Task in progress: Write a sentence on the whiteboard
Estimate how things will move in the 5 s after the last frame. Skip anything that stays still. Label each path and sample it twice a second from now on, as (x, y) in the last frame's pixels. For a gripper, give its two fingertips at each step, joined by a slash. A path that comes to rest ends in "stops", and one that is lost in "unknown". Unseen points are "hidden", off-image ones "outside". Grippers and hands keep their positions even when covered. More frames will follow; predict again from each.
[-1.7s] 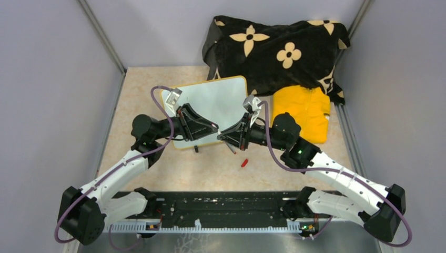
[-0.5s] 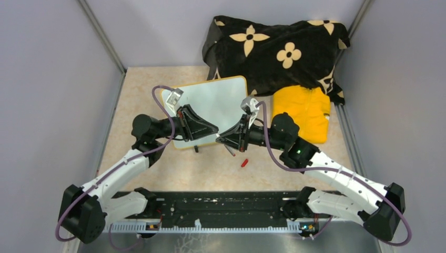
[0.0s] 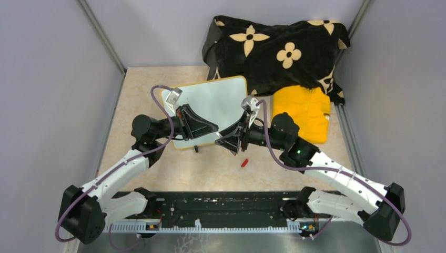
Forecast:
white marker pen: (225, 141) (215, 112) (207, 98) (202, 97) (201, 98) (201, 98) (202, 99) (204, 99) (205, 100) stops
robot's left gripper: (217, 127)/(217, 127) (199, 100)/(199, 100) (188, 89)/(188, 89) (182, 90)/(182, 90) (182, 91)/(182, 91) (182, 92)/(182, 92) (183, 92)/(183, 92) (186, 92)/(186, 92) (188, 92)/(188, 92) stops
robot's right gripper: (215, 141)/(218, 134) (224, 119)/(232, 107) (210, 107)/(216, 101) (200, 98)/(202, 95) (196, 102)/(198, 100) (198, 100)/(200, 98) (199, 99)/(201, 97) stops

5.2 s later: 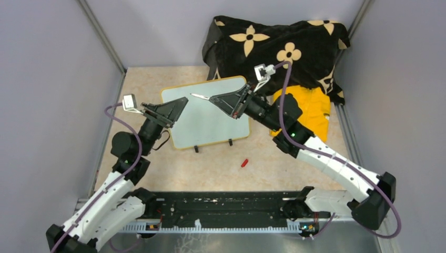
white marker pen: (208, 99) (238, 107) (248, 119) (249, 120) (249, 120) (249, 120) (251, 120) (251, 120) (252, 120) stops
yellow-framed whiteboard: (207, 113) (207, 113) (207, 113) (207, 113) (207, 113) (207, 113) (207, 113) (209, 113) (216, 114) (225, 114) (227, 114)
robot's left gripper: (186, 99)/(185, 97) (169, 115)/(187, 115) (175, 125)/(192, 126) (181, 139)/(197, 136) (195, 156)/(207, 156) (191, 157)/(203, 156) (194, 152)/(201, 151) (197, 150)/(199, 150) (202, 152)/(205, 152) (214, 152)/(217, 152) (214, 153)/(222, 152)
robot's right gripper: (210, 97)/(211, 97) (241, 109)/(243, 108) (246, 116)/(247, 116) (245, 117)/(246, 116) (245, 117)/(246, 117) (247, 117)/(248, 117) (248, 117)/(250, 116) (248, 117)/(249, 117) (249, 118)/(251, 117) stops

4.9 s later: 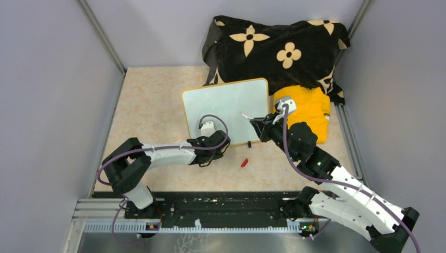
white marker pen: (254, 121) (255, 122) (254, 120) (253, 120) (252, 118) (248, 117) (248, 116) (249, 116) (249, 118) (246, 119) (243, 120)
robot's left gripper: (215, 153)/(219, 152) (206, 158)/(220, 156) (176, 124)/(197, 121) (155, 125)/(178, 121) (145, 116)/(167, 111) (147, 112)/(164, 105) (156, 109)/(172, 104) (176, 109)/(184, 111) (186, 115)/(189, 119) (191, 121)/(192, 124) (194, 121)/(194, 123)
robot's right gripper: (252, 119)/(254, 118) (252, 120)/(254, 119) (253, 118)/(254, 117) (251, 118)/(253, 117) (250, 117)/(252, 117) (246, 115)/(248, 114) (247, 115)/(249, 114) (248, 115)/(250, 114) (248, 117)/(249, 116) (244, 118)/(246, 117) (241, 118)/(242, 117)

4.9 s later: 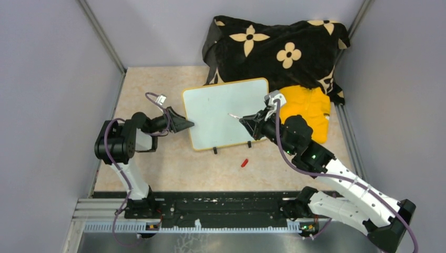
white marker pen: (243, 120) (240, 121) (238, 121) (230, 118) (222, 115) (218, 112) (216, 109) (214, 109) (213, 110) (209, 110) (208, 112)
robot's right gripper: (241, 118)/(243, 117) (238, 119)/(240, 118) (236, 119)/(237, 118) (228, 118)/(230, 117) (215, 116)/(217, 115) (210, 108)/(212, 107) (207, 106)/(209, 105) (206, 107)/(208, 106) (205, 108)/(207, 107) (202, 107)/(204, 107) (201, 111)/(203, 110)

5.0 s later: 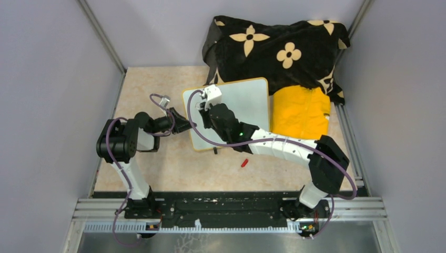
white marker pen: (208, 113) (211, 113) (213, 115) (210, 118) (212, 116) (220, 108) (216, 113) stops
robot's right gripper: (201, 111)/(203, 110) (205, 111)/(207, 110) (207, 113)/(209, 112) (203, 117)/(205, 116) (205, 117)/(207, 116) (213, 106)/(215, 106) (210, 110)/(212, 109) (210, 111)/(212, 110) (210, 112)/(212, 111) (211, 114)/(213, 113) (211, 110)/(213, 109)

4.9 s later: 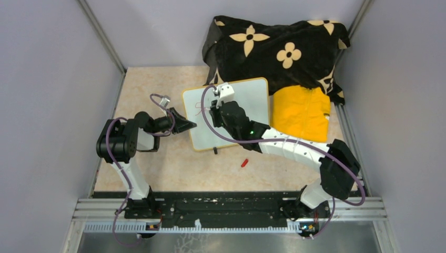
white marker pen: (216, 113) (217, 111) (220, 114) (221, 112) (222, 110) (225, 111) (228, 113) (231, 110) (229, 104) stops
robot's right gripper: (211, 111)/(213, 110) (212, 109)/(214, 108) (215, 112)/(217, 112) (215, 112)/(217, 111) (216, 107)/(218, 106) (219, 107)/(221, 107) (222, 112)/(224, 112) (226, 107)/(228, 106) (222, 102)/(224, 101) stops

